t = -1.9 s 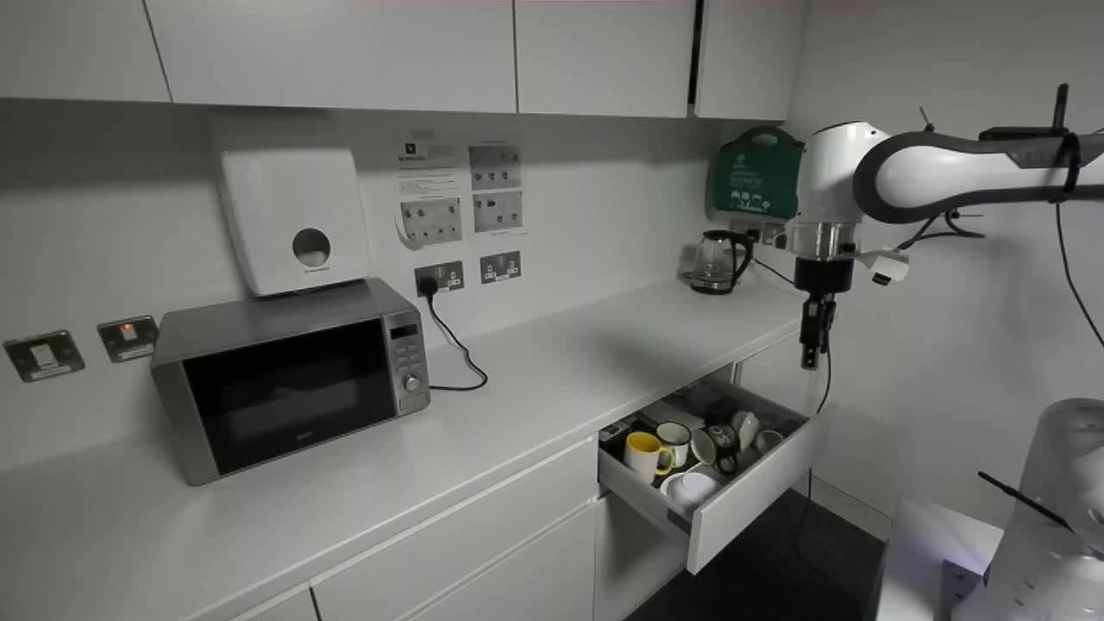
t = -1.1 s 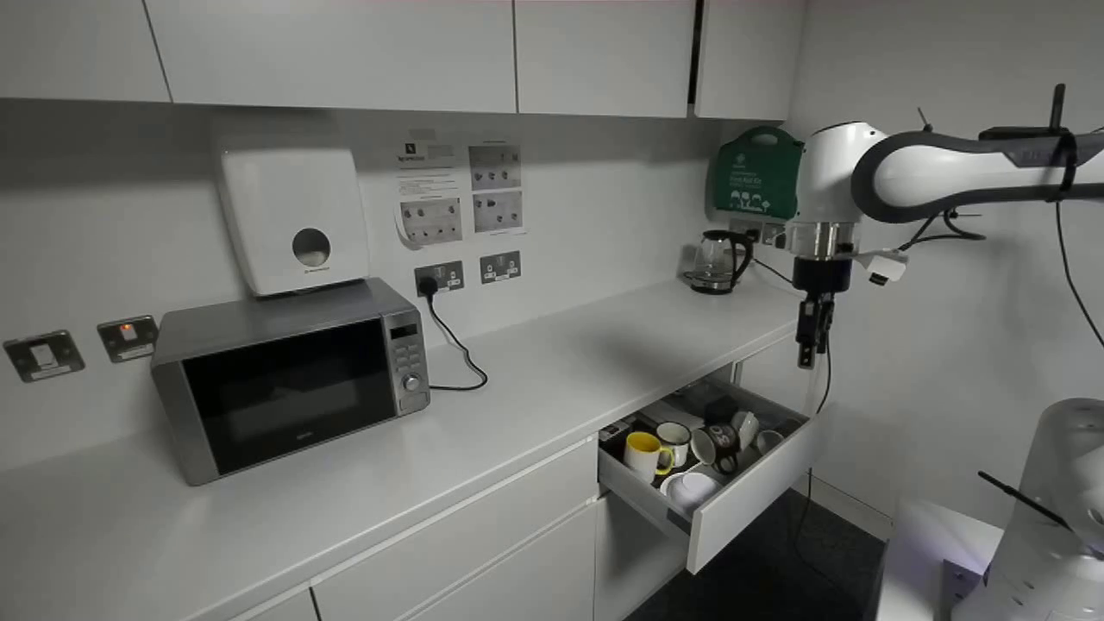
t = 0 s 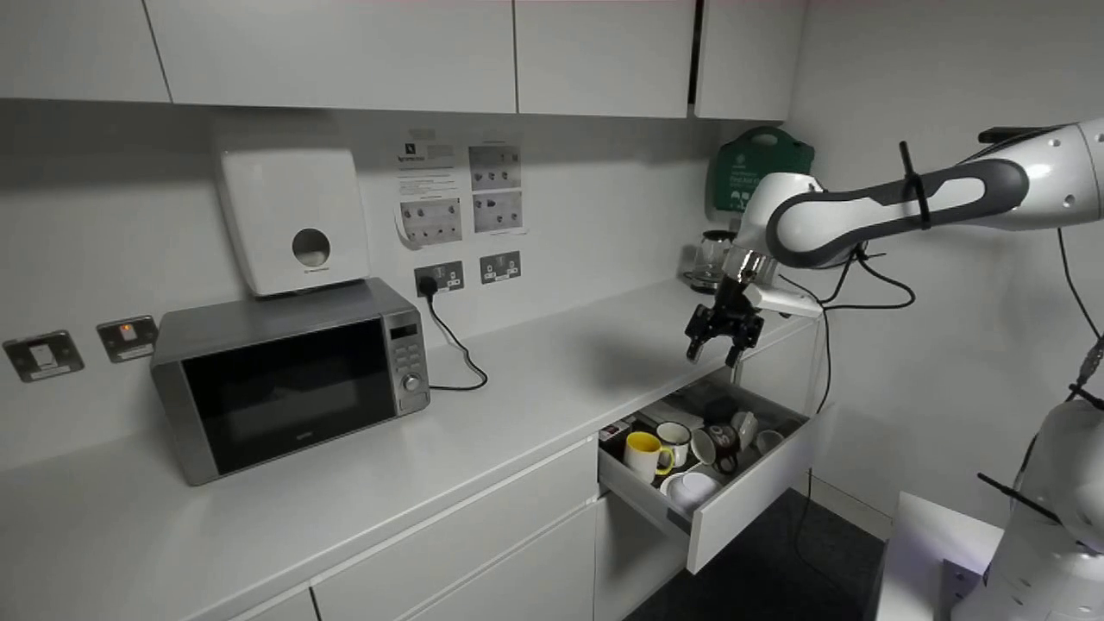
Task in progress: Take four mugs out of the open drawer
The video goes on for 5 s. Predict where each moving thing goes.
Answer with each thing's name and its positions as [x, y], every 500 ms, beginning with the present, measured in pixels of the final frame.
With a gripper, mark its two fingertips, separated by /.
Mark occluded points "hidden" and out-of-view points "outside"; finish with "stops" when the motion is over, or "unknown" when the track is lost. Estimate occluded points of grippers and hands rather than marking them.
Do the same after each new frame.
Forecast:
gripper: [727, 366]/[691, 362] [719, 381]/[677, 375] [714, 395]/[670, 386] [702, 401]/[659, 393] [702, 402]/[659, 394] [691, 402]/[650, 396] [680, 409]/[641, 405] [682, 421]/[643, 418] [678, 431]/[639, 429] [675, 435]/[638, 432] [675, 444]/[639, 441]

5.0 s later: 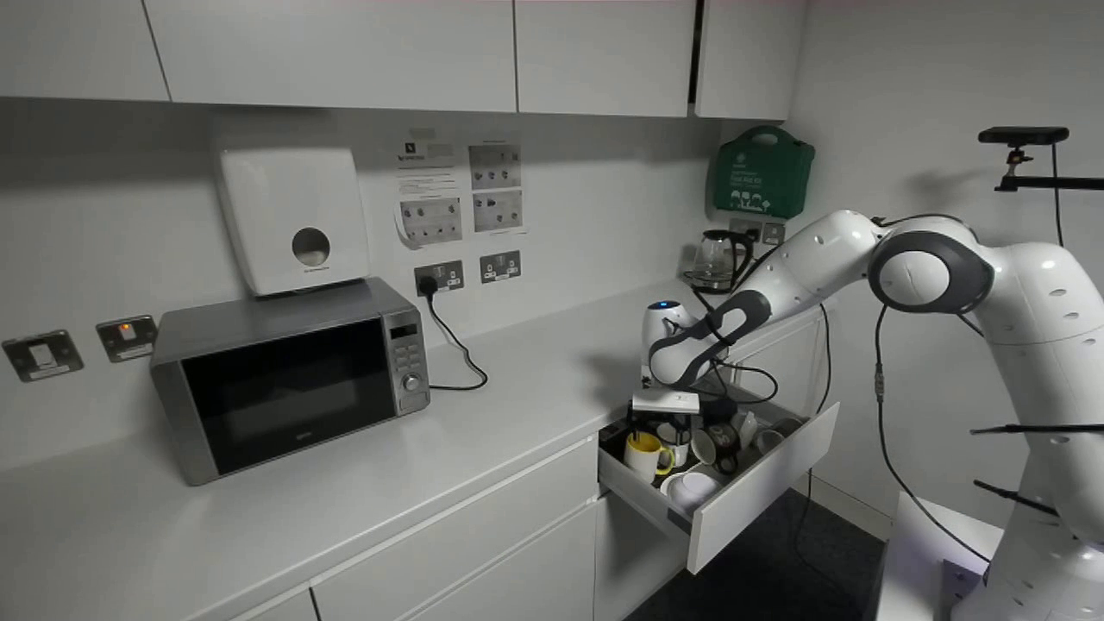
white and yellow mug: [645, 457] [645, 457] [645, 457] [642, 457] [638, 455] [640, 451] [654, 440] [669, 435] [673, 411] [672, 387] [661, 364]
gripper: [675, 444]/[639, 441] [678, 453]/[641, 450] [673, 455]/[640, 452] [660, 456]/[649, 455] [654, 450]/[650, 450] [655, 445]/[652, 445] [670, 432]/[667, 432] [687, 428]/[684, 427] [692, 403]/[688, 402] [692, 378]/[689, 378] [680, 354]/[677, 354]

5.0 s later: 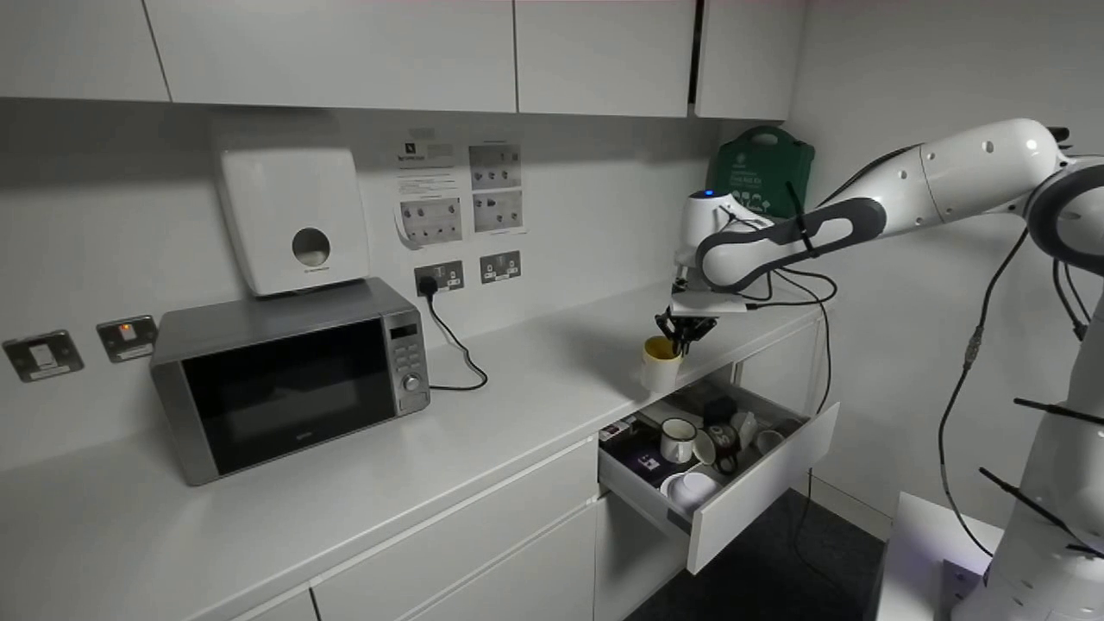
white and yellow mug: [661, 364] [642, 355] [624, 351] [609, 354] [599, 365] [590, 374] [589, 379] stops
gripper: [680, 354]/[677, 354] [663, 342]/[660, 342] [638, 338]/[635, 339] [626, 342]/[623, 343] [617, 354]/[613, 354] [607, 362]/[604, 363] [605, 370]/[602, 370] [611, 365]/[595, 367] [621, 352]/[586, 356] [627, 335]/[591, 337] [649, 358]/[614, 362]

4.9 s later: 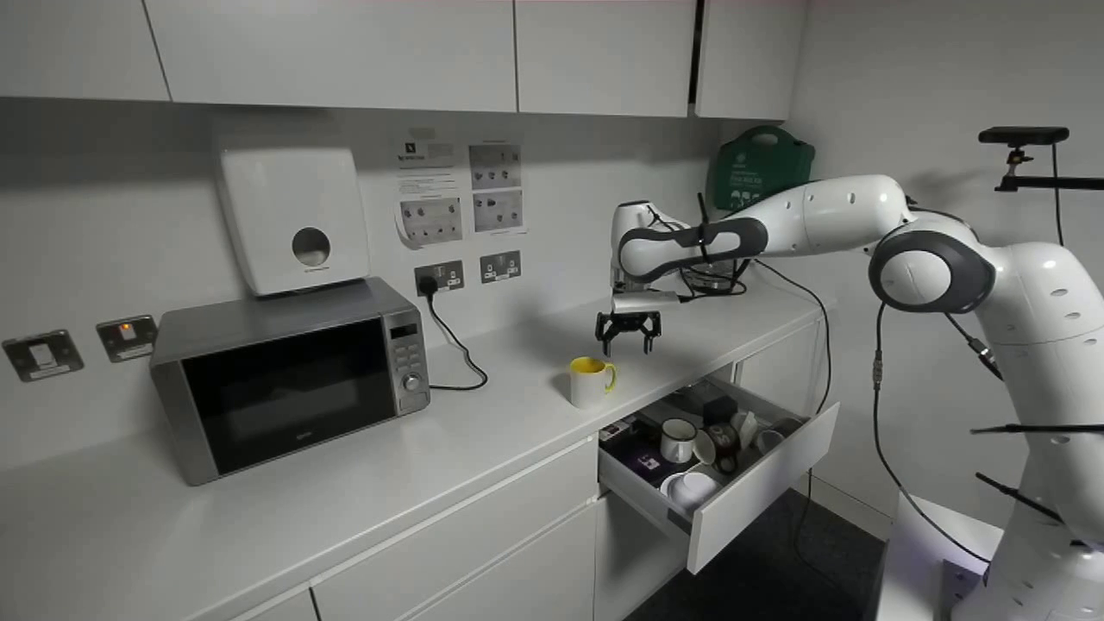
gripper: [645, 353]/[610, 356] [674, 391]/[638, 395] [676, 411]/[642, 414] [683, 429]/[651, 434] [689, 425]/[661, 435] [681, 413]/[659, 426] [678, 417]/[660, 431] [670, 422]/[652, 437] stops

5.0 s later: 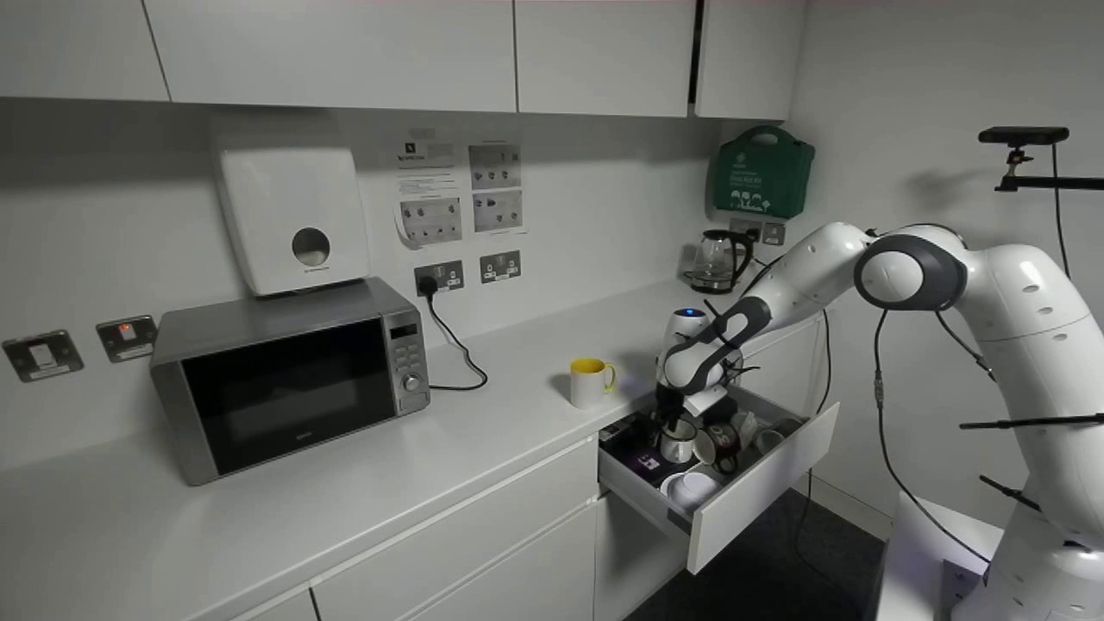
white mug with dark rim: [676, 442] [676, 442] [674, 443] [671, 445] [673, 441] [676, 433] [681, 428] [693, 423] [699, 411] [703, 395] [699, 371]
gripper: [670, 431]/[652, 445] [670, 437]/[653, 450] [665, 445]/[657, 452] [662, 448]/[660, 449] [665, 444]/[663, 446] [666, 434]/[665, 435] [671, 429]/[669, 431] [683, 427]/[681, 428] [690, 413]/[689, 414] [692, 396]/[691, 397] [689, 374]/[687, 375]

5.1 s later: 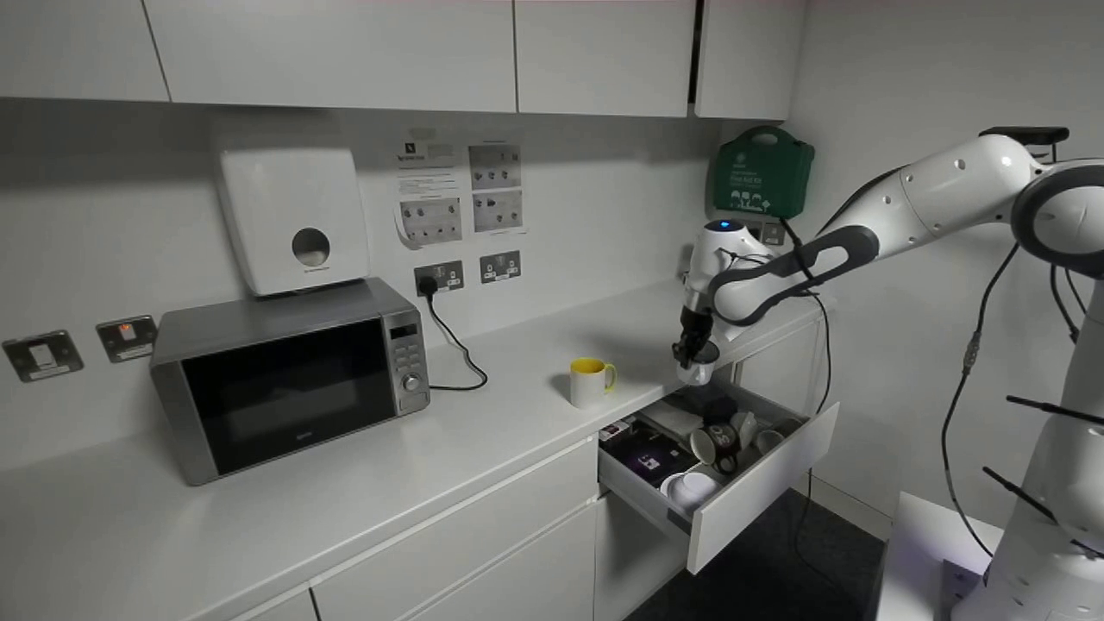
white mug with dark rim: [697, 364] [684, 346] [666, 342] [655, 344] [644, 345] [636, 347] [630, 354] [630, 358] [632, 359] stops
gripper: [685, 367]/[684, 368] [671, 350]/[669, 351] [653, 346]/[651, 347] [642, 350]/[640, 352] [633, 350]/[632, 352] [624, 351]/[622, 353] [619, 360]/[617, 361] [620, 363]/[619, 364] [622, 364]/[620, 365] stops

